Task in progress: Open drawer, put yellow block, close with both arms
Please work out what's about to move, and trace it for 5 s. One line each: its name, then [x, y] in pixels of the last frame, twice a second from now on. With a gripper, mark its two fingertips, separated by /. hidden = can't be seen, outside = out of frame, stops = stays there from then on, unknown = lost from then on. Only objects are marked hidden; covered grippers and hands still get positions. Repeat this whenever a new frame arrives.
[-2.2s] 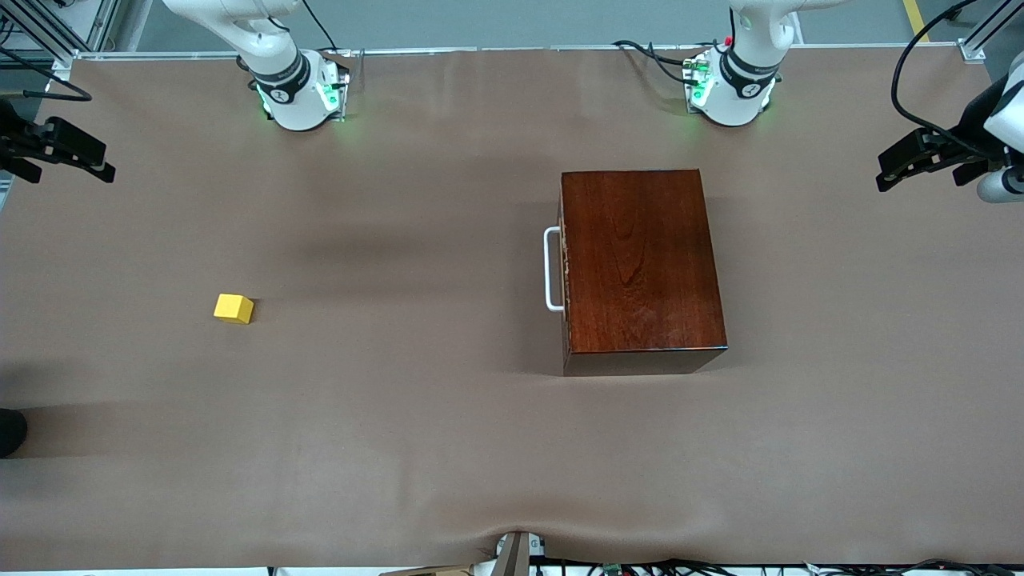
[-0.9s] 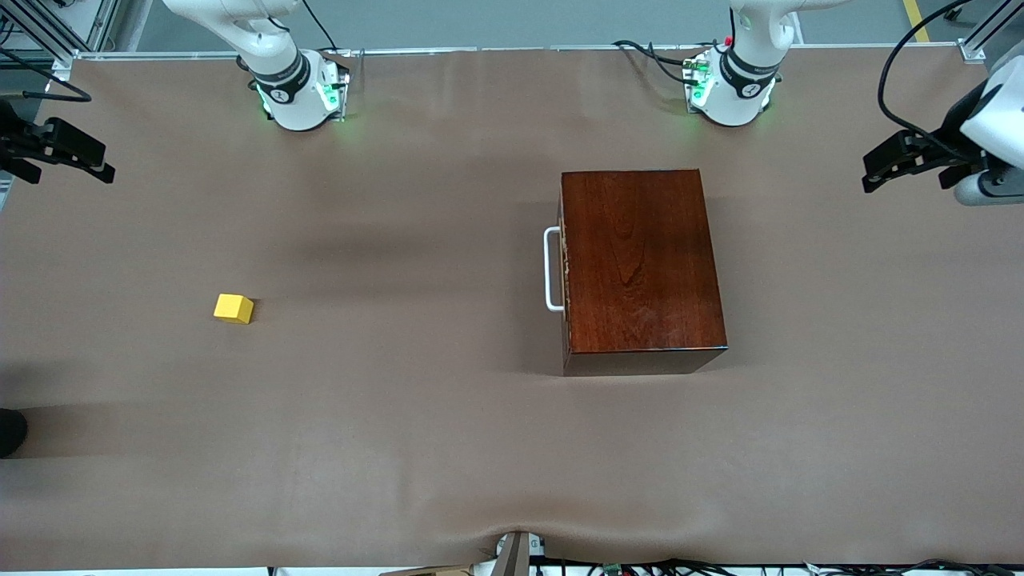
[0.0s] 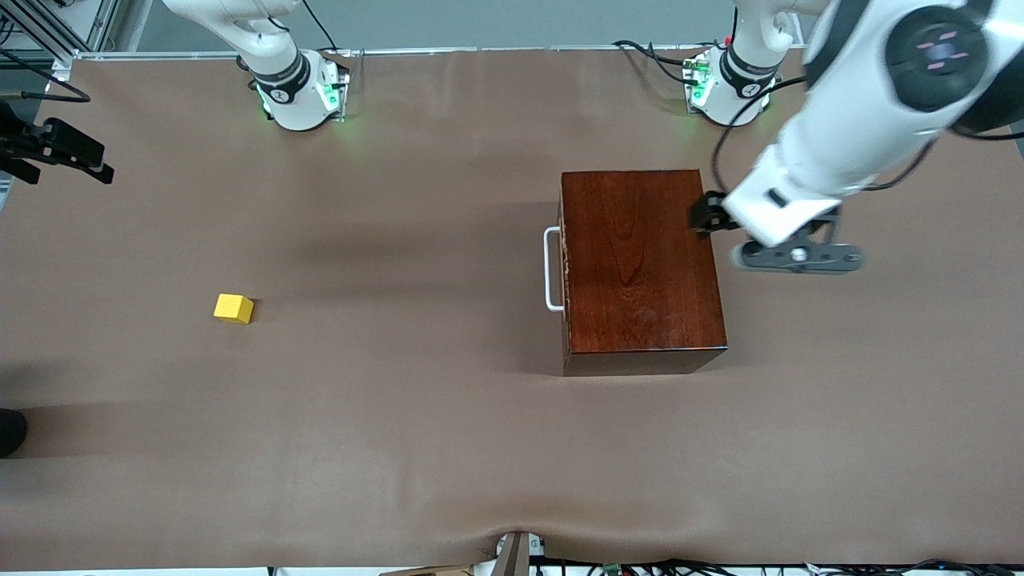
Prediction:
robot's left gripper: [700, 234]/[765, 237] [612, 259]/[673, 258] [528, 262]/[585, 258] [499, 273]/[550, 268] [495, 272]/[541, 267] [506, 271]/[548, 265] stops

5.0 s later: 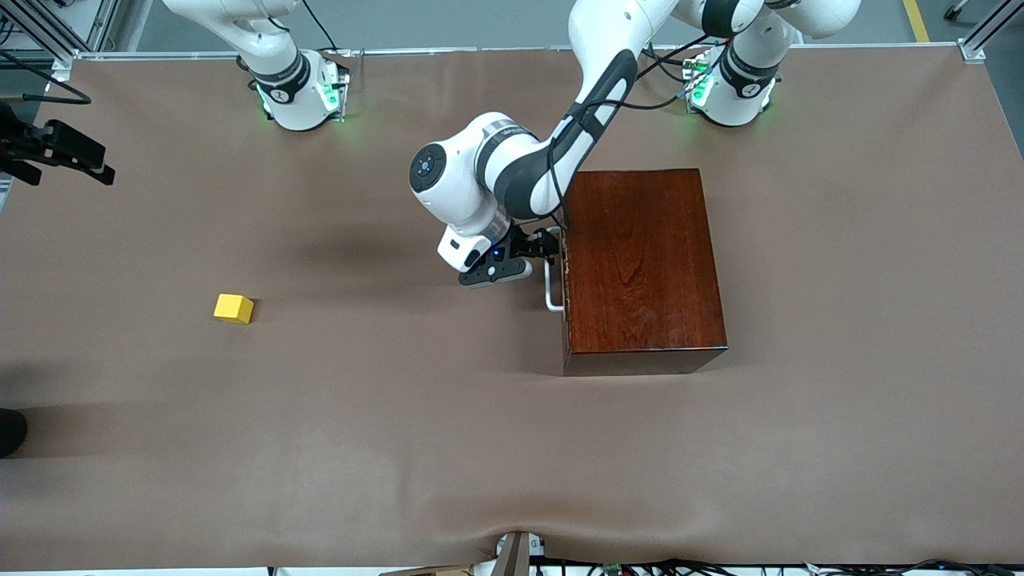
wooden drawer with white handle: [630, 272] [626, 272] [614, 272] [606, 272] [600, 272] [591, 272] [586, 272] [584, 272] [573, 272] [563, 272] [555, 272]
robot's left gripper: [509, 270]/[550, 261] [504, 269]/[545, 260] [490, 268]/[532, 260] [480, 266]/[522, 260] [475, 266]/[518, 260] [467, 266]/[509, 260] [460, 265]/[503, 260] [459, 265]/[502, 260] [446, 264]/[490, 259] [438, 263]/[482, 259] [430, 262]/[474, 258]

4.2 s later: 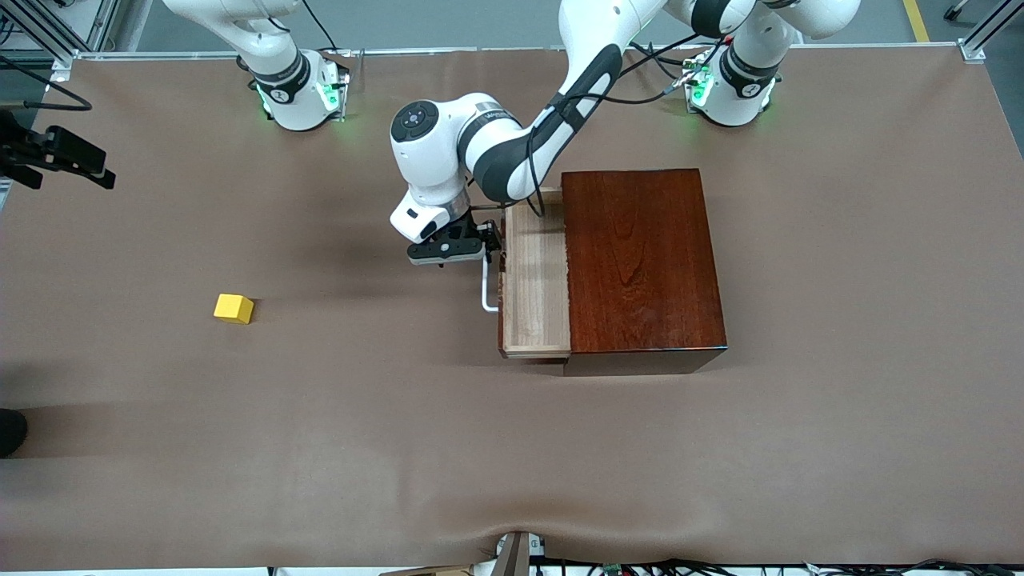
wooden drawer with white handle: [568, 272] [560, 272] [551, 272] stops
robot's left gripper: [442, 263]/[486, 259] [435, 263]/[480, 258] [425, 262]/[470, 258] [408, 257]/[453, 254] [415, 264]/[465, 259] [570, 280]/[631, 265] [714, 288]/[781, 278] [831, 265]/[903, 262] [850, 233]/[922, 234] [886, 215]/[958, 220] [888, 204]/[960, 210]
robot's right gripper: [43, 183]/[111, 183] [47, 188]/[114, 189] [42, 192]/[110, 193] [35, 219]/[102, 222] [56, 249]/[117, 253] [90, 276]/[146, 281] [122, 306]/[173, 310] [154, 322]/[201, 326] [183, 323]/[226, 327] [194, 315]/[235, 319] [208, 313]/[238, 316]

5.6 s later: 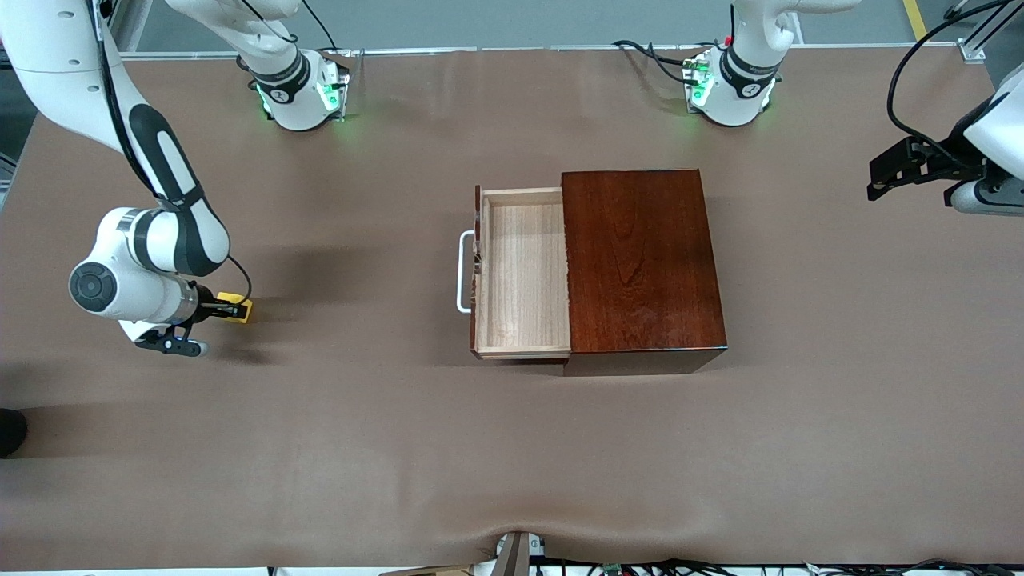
yellow block: [234, 307] [231, 302] [220, 272] [207, 238] [209, 218] [240, 215] [297, 212] [356, 212] [421, 219] [465, 228] [497, 238]
robot's right gripper: [217, 308]/[240, 312] [215, 302]/[238, 307] [215, 285]/[240, 293] [178, 233]/[205, 242] [196, 214]/[223, 227] [218, 209]/[242, 226] [289, 195]/[310, 218] [347, 200]/[364, 225] [414, 208]/[426, 235] [459, 220]/[468, 247] [491, 227]/[499, 253]

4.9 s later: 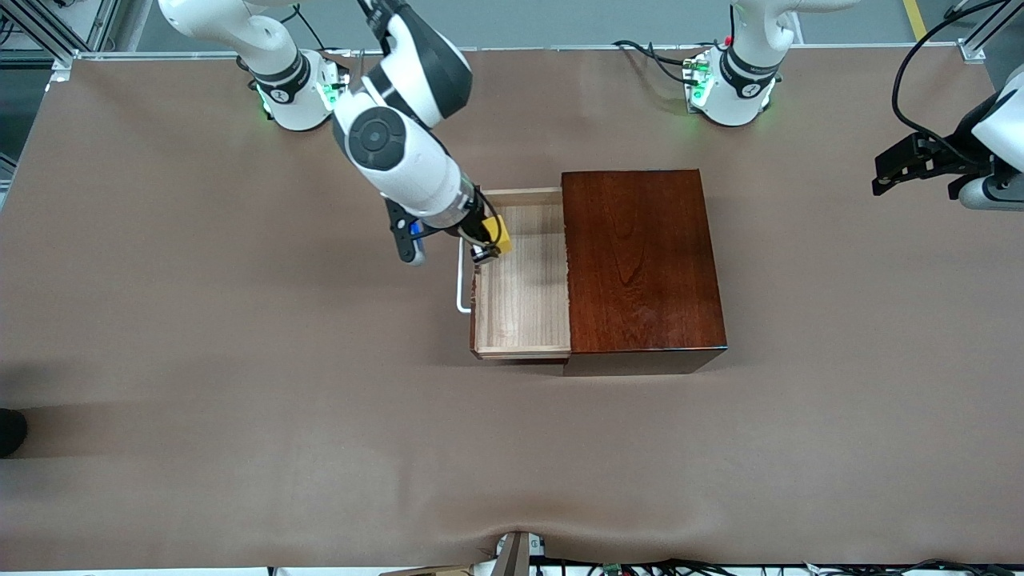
yellow block: [494, 237] [511, 242] [525, 245] stops
robot's left gripper: [877, 190]/[948, 193] [875, 190]/[946, 194] [877, 190]/[947, 194] [877, 190]/[947, 194] [864, 188]/[934, 194] [779, 183]/[848, 190] [632, 203]/[693, 202] [490, 249]/[542, 234] [419, 261]/[465, 243] [403, 277]/[444, 258] [405, 282]/[443, 263]
robot's right gripper: [486, 226]/[494, 252] [513, 234]/[520, 258] [520, 238]/[527, 261] [523, 238]/[531, 261] [513, 228]/[526, 267] [495, 222]/[509, 268] [444, 227]/[455, 280] [396, 232]/[409, 287] [336, 231]/[356, 285] [274, 236]/[299, 287] [229, 246]/[256, 294]

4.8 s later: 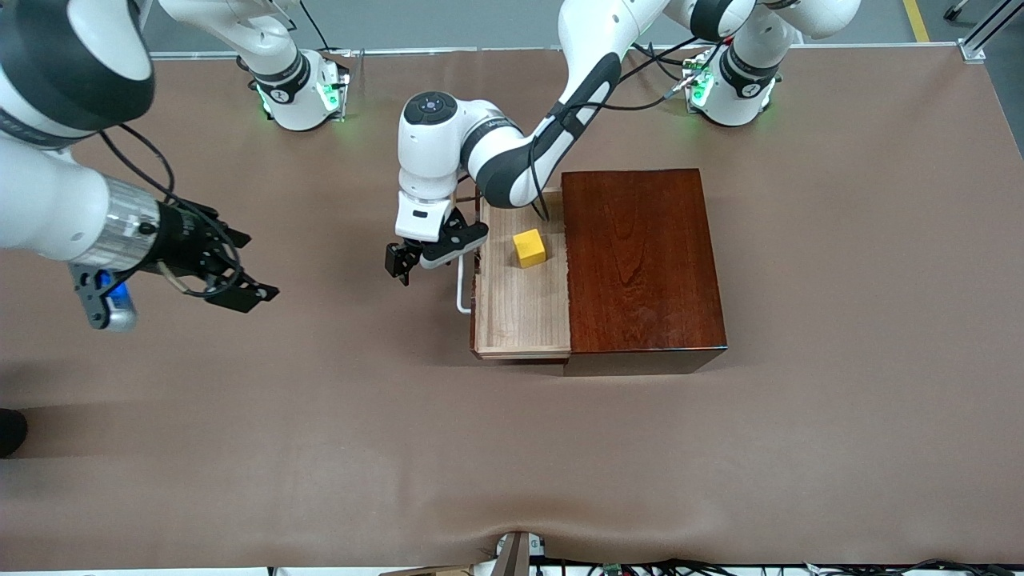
wooden drawer with white handle: [544, 272] [544, 272] [550, 272] [562, 272] [585, 272] [607, 272] [618, 272] [623, 272] stops
robot's left gripper: [404, 282]/[443, 263] [413, 283]/[451, 262] [419, 286]/[456, 264] [431, 290]/[467, 266] [461, 292]/[495, 265] [486, 296]/[519, 266] [497, 295]/[529, 264] [503, 296]/[535, 264] [508, 296]/[539, 263] [492, 288]/[526, 254] [589, 286]/[636, 250]
robot's right gripper: [246, 244]/[272, 293] [212, 249]/[244, 293] [168, 245]/[213, 279] [100, 231]/[154, 250] [50, 213]/[119, 215] [62, 196]/[128, 198] [55, 193]/[122, 195] [25, 171]/[97, 173] [17, 168]/[90, 171] [4, 164]/[80, 166] [6, 164]/[82, 166]

